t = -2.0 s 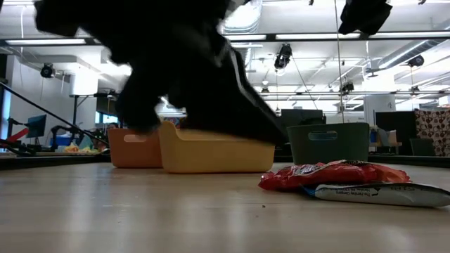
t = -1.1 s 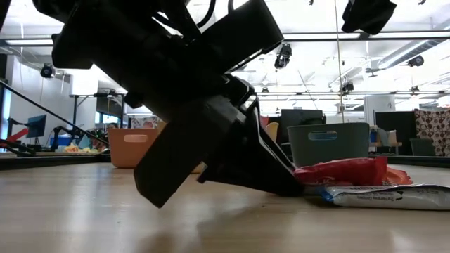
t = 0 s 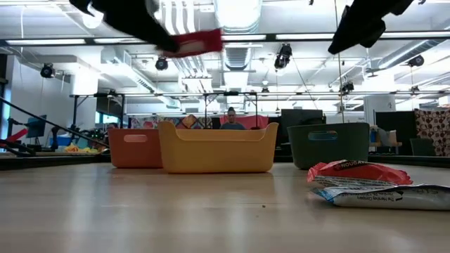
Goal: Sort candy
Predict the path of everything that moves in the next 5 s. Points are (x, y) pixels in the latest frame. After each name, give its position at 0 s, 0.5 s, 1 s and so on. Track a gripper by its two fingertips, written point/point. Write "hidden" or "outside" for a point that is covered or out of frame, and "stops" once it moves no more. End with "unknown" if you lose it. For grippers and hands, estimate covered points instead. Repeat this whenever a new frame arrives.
dark red candy packet: (190, 44) (144, 99) hidden hidden hidden hidden hidden hidden hidden hidden hidden
orange-red nougat bar: (359, 174) (359, 174) (359, 174) (359, 174) (359, 174) (359, 174) (360, 175) (360, 175) (323, 127) (245, 95) (227, 100)
robot's left gripper: (181, 51)/(181, 51) (137, 100)/(138, 99) (135, 112)/(137, 112) (134, 112)/(140, 112) (152, 88)/(157, 85) (149, 38)/(152, 30) (147, 37)/(149, 28) (150, 50)/(152, 42) (150, 60)/(153, 52) (146, 52)/(146, 42) (141, 48)/(141, 37)
robot's right gripper: (335, 39)/(331, 50) (325, 46)/(322, 56) (324, 45)/(322, 55) (324, 44)/(323, 56) (329, 73)/(329, 85) (353, 133)/(352, 136) (354, 154)/(351, 156) (357, 174)/(356, 173) (338, 135)/(338, 135) (234, 84)/(234, 84) (232, 99)/(232, 99)

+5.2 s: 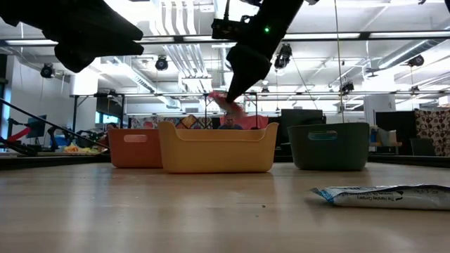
silver and blue candy bar: (387, 197) (387, 197) (387, 197) (388, 197) (389, 197) (390, 197) (393, 197) (394, 196) (377, 156) (321, 100) (311, 78)
robot's right gripper: (231, 100)/(232, 99) (236, 92)/(239, 92) (309, 49)/(293, 66) (416, 84)/(380, 101) (436, 174)/(393, 169) (440, 171)/(398, 167) (441, 183)/(396, 176) outside/(426, 213) (430, 181)/(419, 178) (328, 104)/(326, 103) (314, 76)/(314, 75)

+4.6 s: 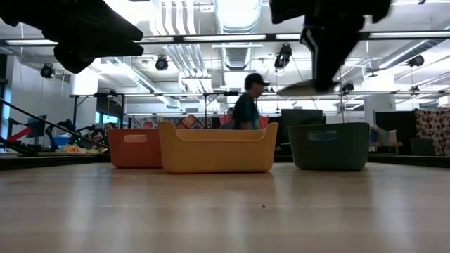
silver and blue candy bar: (308, 88) (311, 75) (333, 116) hidden hidden hidden hidden hidden hidden hidden hidden
robot's left gripper: (141, 49)/(141, 38) (140, 50)/(140, 40) (140, 52)/(140, 41) (140, 52)/(140, 42) (141, 36)/(140, 25) (119, 42)/(115, 36) (120, 42)/(117, 33) outside (111, 7)/outside (95, 20)/(82, 12) (95, 34)/(83, 26)
robot's right gripper: (320, 94)/(319, 94) (319, 77)/(320, 77) (339, 119)/(341, 118) (345, 131)/(346, 130) (340, 126)/(344, 124) (315, 74)/(316, 77) (317, 44)/(317, 51) (317, 20)/(312, 29) (329, 7)/(321, 16) (346, 20)/(338, 28) (367, 15)/(358, 24)

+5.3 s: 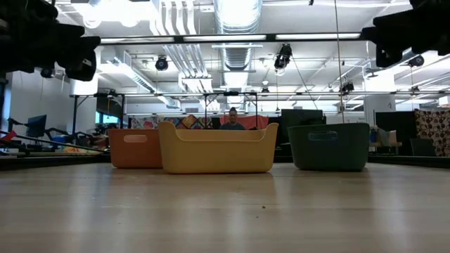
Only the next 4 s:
robot's left gripper: (96, 40)/(83, 33) (98, 48)/(86, 41) (99, 49)/(87, 42) stops
robot's right gripper: (370, 33)/(361, 40) (366, 61)/(358, 63) (363, 62)/(356, 69) (357, 61)/(352, 67) (362, 65)/(355, 71) (377, 57)/(366, 62) stops

